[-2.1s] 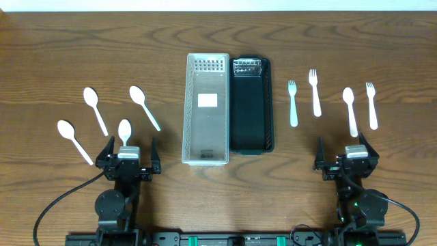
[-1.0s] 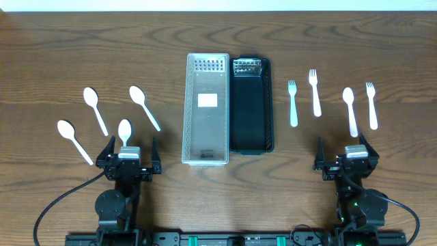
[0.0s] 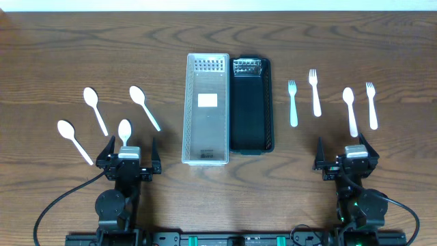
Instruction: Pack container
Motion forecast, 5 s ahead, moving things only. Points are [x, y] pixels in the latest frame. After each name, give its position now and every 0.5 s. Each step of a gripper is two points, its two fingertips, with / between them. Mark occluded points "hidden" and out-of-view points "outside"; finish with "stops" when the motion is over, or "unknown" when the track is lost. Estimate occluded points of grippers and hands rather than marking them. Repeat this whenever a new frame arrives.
robot's right gripper: [320, 137]/[359, 135] [320, 137]/[359, 135] [327, 129]/[367, 128] [334, 113]/[375, 114] [320, 91]/[356, 96] [321, 87]/[357, 93] [339, 95]/[372, 104] [353, 109]/[387, 110] [344, 106]/[377, 102] [333, 113]/[364, 110] [333, 112]/[363, 111]

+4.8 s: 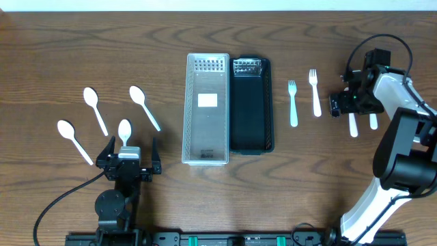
white plastic spoon: [350, 111] [350, 111] [350, 111] [349, 112] [334, 70] [281, 56] [250, 70] [248, 90] [244, 100] stops
robot's right gripper: [332, 112]/[363, 110] [336, 111]/[362, 111] [343, 112]/[354, 111] [348, 111]/[350, 111] [345, 81]/[347, 81] [269, 47]/[271, 47] [248, 67]/[250, 67] [250, 86]/[253, 86] [240, 83]/[265, 85] [350, 36]/[395, 35] [375, 76]/[412, 76]

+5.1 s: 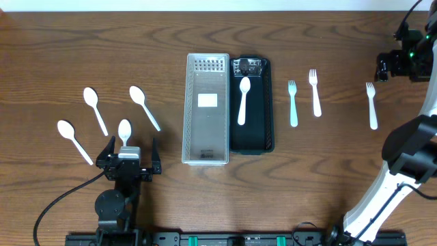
white plastic fork: [372, 105] [372, 105] [372, 105] [372, 105] [372, 106] [372, 107] [372, 108] [344, 96] [298, 77] [253, 57] [253, 73]
robot's right gripper: [376, 79]/[413, 79] [361, 96]/[392, 97] [356, 101]/[386, 102] [354, 107]/[384, 108] [356, 107]/[387, 109] [366, 107]/[377, 108] [371, 107]/[373, 107] [369, 89]/[371, 89] [307, 51]/[309, 51] [251, 60]/[253, 59] [254, 81]/[256, 81]

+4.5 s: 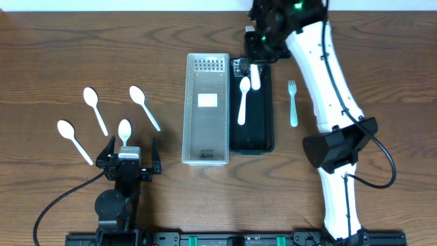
white plastic fork: [253, 57] [253, 73] [253, 88] [254, 106] [254, 111] stops
robot's right gripper: [251, 60]/[253, 59] [254, 81]/[256, 81] [252, 82]/[258, 83] [237, 77]/[265, 80] [286, 54]/[320, 48] [302, 76]/[333, 68] [297, 96]/[326, 88] [312, 96]/[342, 90] [311, 93]/[342, 88] [309, 95]/[339, 91] [308, 90]/[338, 86]

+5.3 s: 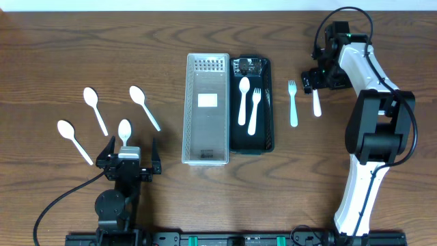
white plastic fork: [315, 92] [315, 92] [318, 93] [321, 90] [299, 76] [266, 67] [258, 85] [250, 103] stops
robot's right gripper: [307, 92]/[336, 88] [307, 92]/[334, 89] [314, 91]/[326, 90] [319, 90]/[321, 90] [315, 60]/[318, 59] [263, 66]/[265, 66] [252, 86]/[255, 86] [238, 87]/[270, 88] [275, 67]/[308, 66] [289, 75]/[321, 71] [284, 97]/[313, 97]

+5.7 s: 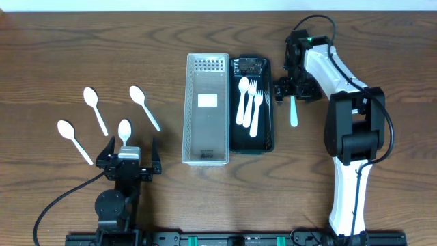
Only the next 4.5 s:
light blue plastic fork: [293, 103] [296, 105] [301, 68] [281, 69] [264, 99] [254, 117] stops
robot's right gripper: [281, 103]/[304, 102] [294, 102]/[295, 102] [302, 66]/[304, 66] [259, 64]/[261, 64] [241, 84]/[266, 86] [246, 67]/[281, 69] [360, 48]/[406, 54] [360, 79]/[400, 82] [369, 92]/[406, 98] [363, 106]/[398, 112]

